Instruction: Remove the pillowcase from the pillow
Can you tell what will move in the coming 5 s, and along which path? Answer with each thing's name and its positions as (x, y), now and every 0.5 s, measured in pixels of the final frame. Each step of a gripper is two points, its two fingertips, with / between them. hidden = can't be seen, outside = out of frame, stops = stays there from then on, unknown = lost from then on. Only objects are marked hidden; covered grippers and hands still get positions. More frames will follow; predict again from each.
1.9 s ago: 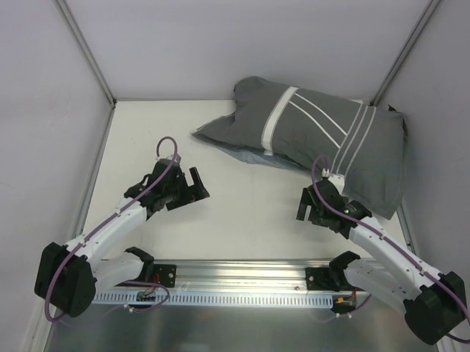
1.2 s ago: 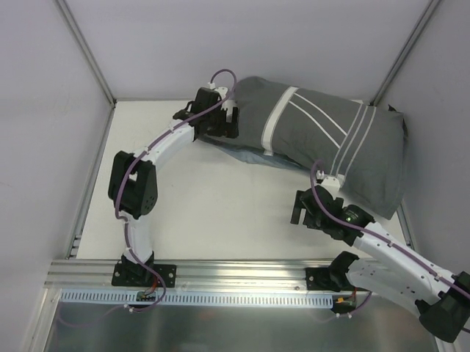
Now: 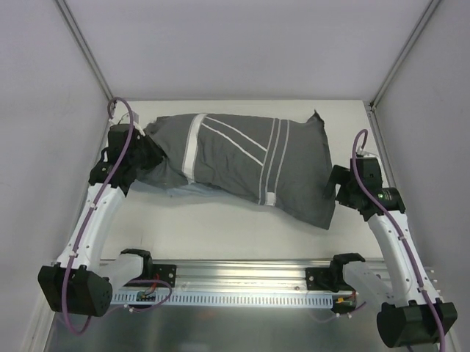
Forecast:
white pillow: hidden hidden hidden hidden hidden (257, 155) (257, 155) (259, 156) (307, 168) (318, 169) (320, 169)
grey and blue pillowcase: (241, 163) (239, 161) (238, 166) (240, 203) (246, 181) (253, 161) (255, 158) (258, 159) (307, 169) (315, 170) (317, 171)
robot's left gripper: (166, 154)/(167, 154) (166, 158)/(167, 158) (166, 160)/(166, 160) (161, 144)/(161, 144) (170, 129)/(192, 118) (164, 142)/(186, 134) (188, 172)/(208, 169) (200, 172)/(200, 172) (225, 183)/(226, 183) (224, 181)/(224, 181) (221, 182)/(221, 182)
robot's right gripper: (328, 193)/(355, 202) (299, 207)/(320, 213) (325, 194)/(325, 194) (384, 183)/(384, 183) (339, 128)/(363, 135) (307, 151)/(334, 156) (264, 177)/(290, 174) (293, 161)/(295, 161) (347, 176)/(347, 176) (296, 171)/(324, 173) (284, 169)/(293, 168)

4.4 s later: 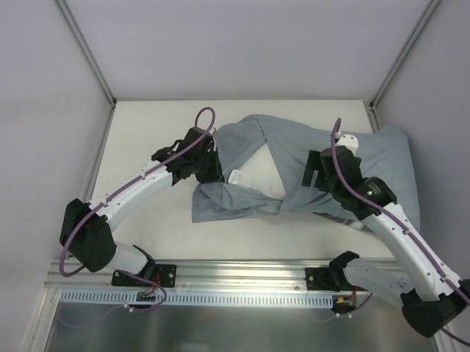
white pillow: (317, 169) (319, 169) (321, 170) (323, 171) (323, 171) (322, 172) (318, 176) (321, 184) (325, 187) (325, 189) (324, 193)
grey and blue pillowcase: (314, 170) (317, 171) (320, 172) (324, 175) (324, 176) (322, 177) (319, 179) (323, 185) (327, 187) (327, 188) (329, 191)
robot's left gripper: (224, 180)/(224, 180) (223, 182)/(223, 182) (210, 179)/(211, 179) (216, 196)/(217, 196) (219, 193)/(219, 192) (214, 197)/(215, 197) (222, 194)/(223, 194) (208, 185)/(227, 179) (234, 178)/(249, 181) (231, 148)/(231, 148) (237, 170)/(238, 169)
robot's right gripper: (308, 174)/(335, 178) (275, 171)/(295, 168) (309, 166)/(309, 166) (320, 176)/(329, 177) (249, 175)/(275, 169) (259, 179)/(259, 179) (278, 163)/(278, 163) (279, 206)/(279, 206) (277, 206)/(277, 206) (286, 213)/(286, 213) (293, 219)/(293, 219)

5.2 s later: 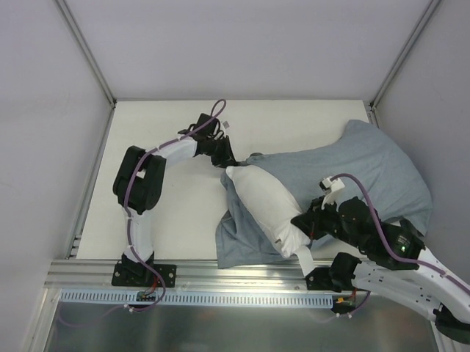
white pillow: (324, 195) (313, 196) (302, 196) (296, 197) (302, 199) (277, 193) (237, 181) (228, 180) (226, 181) (218, 183) (213, 186)
grey and blue pillowcase: (329, 192) (316, 196) (304, 199) (297, 201) (303, 202) (279, 197) (248, 185) (246, 185) (251, 188) (250, 190) (264, 195)
robot's left gripper: (238, 167)/(238, 167) (196, 144)/(214, 136) (203, 191)/(221, 181) (212, 198)/(228, 187) (232, 189)/(232, 188) (197, 174)/(198, 174) (157, 159)/(158, 159) (153, 157)/(153, 156) (144, 160)/(145, 159) (130, 155)/(130, 154) (123, 154)/(123, 153)
robot's right gripper: (292, 220)/(292, 220) (275, 215)/(275, 215) (235, 200)/(235, 200) (228, 201)/(228, 201) (234, 204)/(235, 203) (267, 193)/(292, 184) (324, 198)/(350, 208) (311, 214)/(311, 214) (335, 201)/(335, 201) (339, 212)/(339, 212) (374, 205)/(374, 205)

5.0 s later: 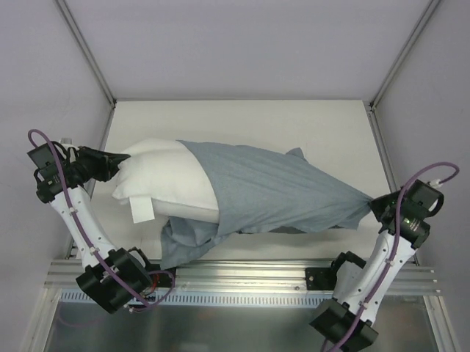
white pillow: (213, 186) (207, 183) (216, 185) (214, 184) (219, 186) (225, 187) (238, 189) (221, 192) (223, 188) (218, 173) (214, 178)
grey and blue pillowcase: (264, 195) (254, 192) (246, 193) (245, 191) (254, 192) (262, 193) (278, 194) (269, 201) (285, 200) (289, 184) (270, 190)
robot's left gripper: (126, 155)/(126, 154) (124, 155)/(125, 154) (147, 155)/(147, 154) (144, 153)/(145, 152) (147, 154)/(148, 154) (149, 156)/(150, 155) (154, 162)/(154, 161) (139, 159)/(140, 158) (137, 160)/(137, 159) (127, 147)/(127, 146) (128, 143)/(128, 142)
robot's right gripper: (372, 204)/(372, 204) (347, 203)/(349, 206) (273, 203)/(296, 206) (279, 189)/(307, 190) (308, 158)/(329, 172) (296, 161)/(296, 161) (329, 164)/(330, 165) (338, 169)/(338, 169) (380, 178)/(380, 178) (389, 152)/(389, 152) (338, 134)/(360, 149)

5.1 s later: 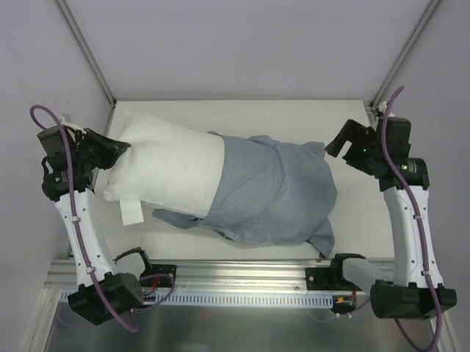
white pillow: (213, 180) (211, 181) (213, 181) (228, 176) (227, 177) (226, 176) (218, 174) (223, 179) (224, 182) stops
grey and blue pillowcase: (266, 192) (264, 193) (266, 192) (280, 188) (284, 191) (283, 190) (278, 188) (292, 194) (287, 187) stops
robot's left gripper: (127, 144)/(128, 143) (126, 150)/(126, 149) (126, 150)/(126, 149) (133, 151)/(133, 150) (129, 152)/(130, 151) (125, 151)/(125, 150) (120, 150)/(120, 149) (124, 152)/(125, 151) (121, 141)/(137, 123) (160, 141)/(182, 131) (190, 164)/(191, 164)
robot's right gripper: (328, 148)/(351, 160) (303, 225)/(326, 231) (283, 231)/(298, 232) (328, 205)/(329, 205) (333, 203)/(334, 203) (333, 208)/(334, 209) (337, 206)/(337, 206) (363, 205)/(363, 205) (347, 201)/(354, 211) (340, 181)/(358, 198) (315, 164)/(339, 175)

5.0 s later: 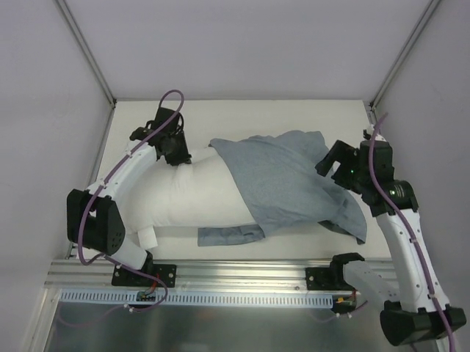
white pillow: (224, 184) (219, 191) (219, 193) (215, 185) (203, 175) (188, 176) (183, 173) (181, 172) (181, 172) (174, 170) (159, 158)
grey and blue pillowcase: (286, 187) (284, 189) (283, 191) (295, 192) (300, 188) (305, 189) (295, 195) (292, 198) (294, 198) (317, 178) (342, 183)
robot's left gripper: (188, 164)/(191, 163) (188, 173)/(188, 173) (186, 173)/(187, 173) (186, 167)/(187, 167) (158, 145)/(159, 144) (138, 145)/(139, 145) (140, 143)/(141, 142) (141, 141)/(141, 141) (141, 141)/(141, 141) (132, 135)/(133, 134) (133, 131)/(133, 130)
robot's right gripper: (318, 166)/(341, 177) (275, 139)/(300, 143) (286, 142)/(286, 142) (347, 153)/(347, 153) (354, 158)/(354, 158) (374, 170)/(374, 170) (333, 173)/(333, 173) (286, 200)/(311, 200) (283, 218)/(283, 218) (367, 150)/(367, 150) (368, 115)/(368, 115)

